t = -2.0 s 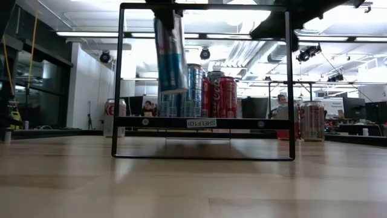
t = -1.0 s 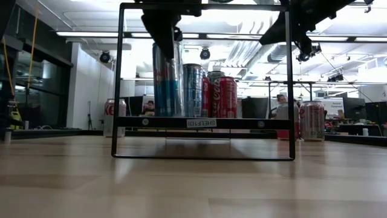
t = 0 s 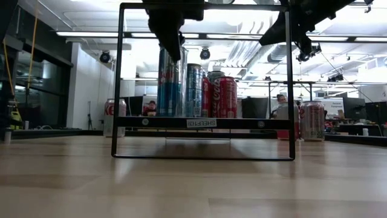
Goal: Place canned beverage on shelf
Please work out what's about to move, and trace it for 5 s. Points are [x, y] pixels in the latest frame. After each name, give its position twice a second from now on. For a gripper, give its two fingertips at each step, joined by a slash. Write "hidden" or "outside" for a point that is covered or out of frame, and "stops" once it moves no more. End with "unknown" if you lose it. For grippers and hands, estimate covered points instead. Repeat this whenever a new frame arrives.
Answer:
blue and silver Red Bull can: [172, 84] [172, 84] [172, 84] [172, 84] [172, 84] [179, 87] [181, 88] [181, 88] [183, 89] [192, 89] [195, 90]
black metal shelf: [204, 88] [204, 88] [204, 88] [204, 88] [205, 88] [212, 91] [215, 92] stops
robot's left gripper: [179, 69]/[178, 61] [187, 32]/[192, 10] [146, 19]/[159, 0] [138, 59]/[146, 49] [153, 81]/[153, 81] [159, 78]/[159, 78] [154, 83]/[154, 83] [158, 82]/[158, 82] [165, 96]/[165, 96] [175, 89]/[175, 89] [178, 93]/[178, 93]

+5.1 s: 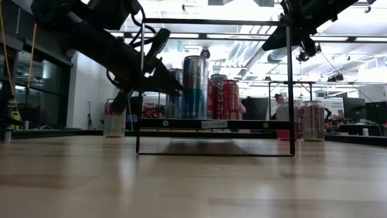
blue and silver Red Bull can: [195, 90] [200, 91] [207, 92] [214, 93] [220, 93] [223, 94] [226, 94] stops
robot's left gripper: [181, 95]/[181, 95] [185, 102]/[185, 102] [198, 91]/[198, 91] [199, 102]/[199, 102] [208, 100]/[208, 100] [207, 100]/[207, 100] [198, 63]/[198, 63] [137, 26]/[137, 26] [122, 17]/[122, 17] stops
robot's right gripper: [263, 49]/[263, 49] [263, 49]/[263, 49] [263, 49]/[263, 49] [263, 49]/[263, 49] [262, 48]/[262, 48] [262, 47]/[262, 47] [262, 47]/[262, 47] [243, 47]/[243, 47] [218, 5]/[218, 5] [225, 37]/[233, 51] [216, 54]/[238, 66]

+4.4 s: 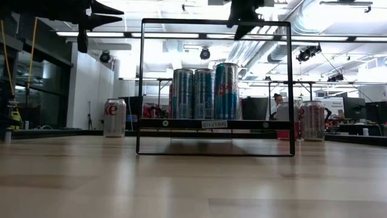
robot's right gripper: [229, 29]/[235, 41] [219, 54]/[240, 66] [216, 67]/[236, 75] [220, 76]/[237, 80] [226, 77]/[238, 79] [225, 78]/[242, 80] [221, 77]/[239, 79] [219, 77]/[238, 79] [221, 72]/[239, 74] [229, 51]/[240, 55] [224, 48]/[224, 53]

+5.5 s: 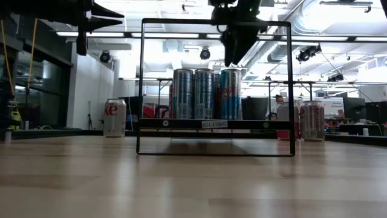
robot's right gripper: [234, 65]/[226, 67] [235, 72]/[226, 73] [233, 76]/[225, 78] [234, 78]/[234, 79] [233, 76]/[238, 79] [228, 75]/[235, 78] [229, 76]/[235, 78] [228, 75]/[234, 78] [225, 75]/[233, 78] [229, 60]/[234, 64] [261, 55]/[263, 60]

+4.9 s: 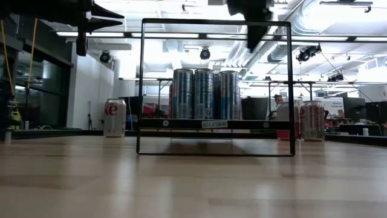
robot's left gripper: [123, 23]/[123, 23] [123, 24]/[123, 24] [123, 35]/[123, 35] [129, 53]/[129, 53] [132, 47]/[132, 47] [135, 5]/[135, 5] outside [137, 5]/[137, 2] [134, 9]/outside [122, 15]/outside [18, 14]/outside
robot's right gripper: [248, 49]/[251, 54] [253, 72]/[257, 76] [244, 90]/[245, 90] [236, 93]/[236, 93] [239, 82]/[239, 82] [241, 5]/[241, 5] [241, 4]/[241, 4] [241, 6]/[241, 6] [241, 7]/[241, 7] [241, 11]/[241, 11] [245, 27]/[245, 27]

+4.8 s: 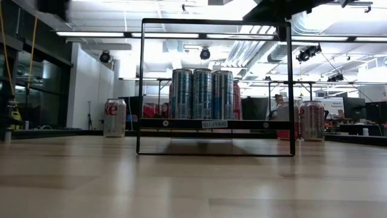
robot's left gripper: [70, 22]/outside outside outside outside outside outside outside outside outside outside outside
robot's right gripper: [243, 19]/[243, 19] [246, 31]/[246, 31] stops

